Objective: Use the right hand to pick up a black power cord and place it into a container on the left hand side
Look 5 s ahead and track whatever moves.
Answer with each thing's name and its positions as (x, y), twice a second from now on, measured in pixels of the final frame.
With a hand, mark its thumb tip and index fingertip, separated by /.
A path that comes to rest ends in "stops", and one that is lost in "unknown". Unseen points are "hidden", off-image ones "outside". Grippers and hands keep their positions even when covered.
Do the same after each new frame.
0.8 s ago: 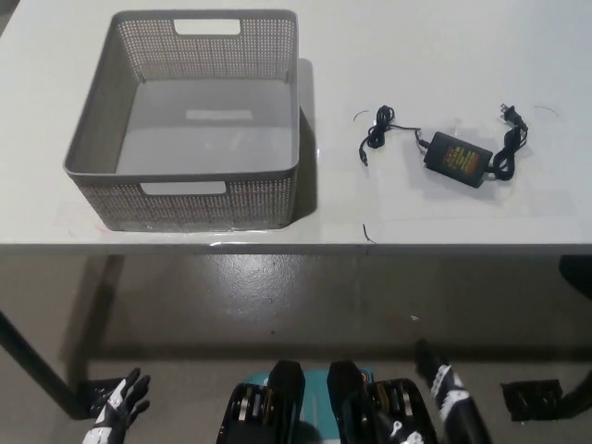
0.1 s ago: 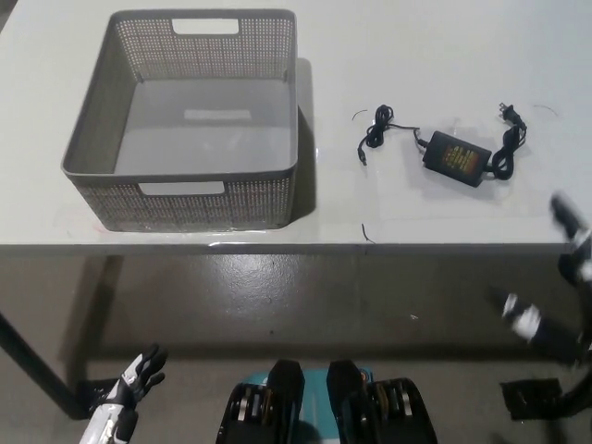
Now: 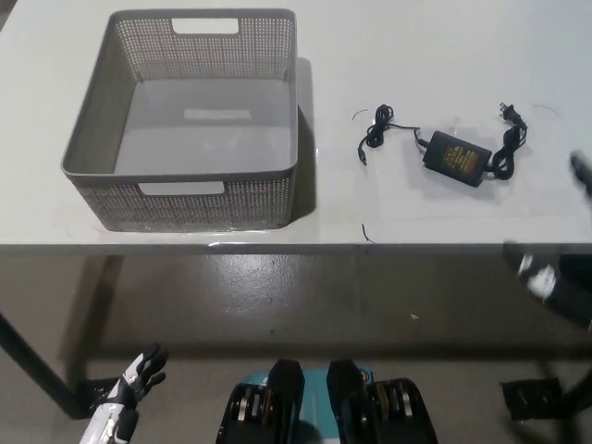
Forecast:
black power adapter with cord: (454, 151) (454, 151) (454, 151) (454, 151) (453, 151) (452, 152) (459, 148) (466, 127) (467, 56) (449, 0) (282, 0)
left hand: (136, 412)/(156, 344) (135, 417)/(156, 350) (135, 423)/(156, 358) (135, 429)/(156, 363) (136, 429)/(157, 364) (136, 429)/(157, 364) (135, 429)/(156, 363) (133, 429)/(154, 363) (133, 431)/(154, 364) (140, 430)/(160, 364) (151, 438)/(172, 373)
right hand: (507, 244)/(574, 154) (468, 144)/(515, 60) (443, 102)/(473, 30) (439, 146)/(461, 89) (432, 179)/(453, 126) (431, 183)/(450, 134) (442, 167)/(454, 126) (445, 145)/(456, 101) (447, 65)/(458, 36) outside outside

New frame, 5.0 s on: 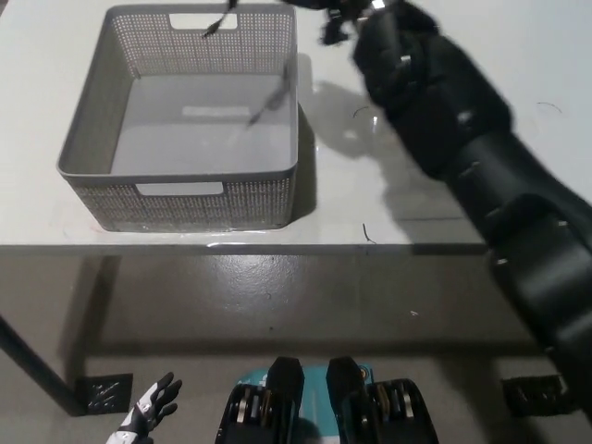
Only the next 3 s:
black power adapter with cord: (282, 0) (213, 24) (180, 83) (199, 172) stops
left hand: (151, 438)/(172, 373) (161, 437)/(182, 373) (168, 433)/(189, 368) (169, 428)/(191, 363) (169, 440)/(191, 377) (166, 441)/(188, 384) (164, 429)/(185, 365)
right hand: outside outside (147, 61)/(162, 6) (154, 88)/(178, 15) (188, 25)/(224, 0) (294, 41)/(342, 15) (392, 184)/(428, 73)

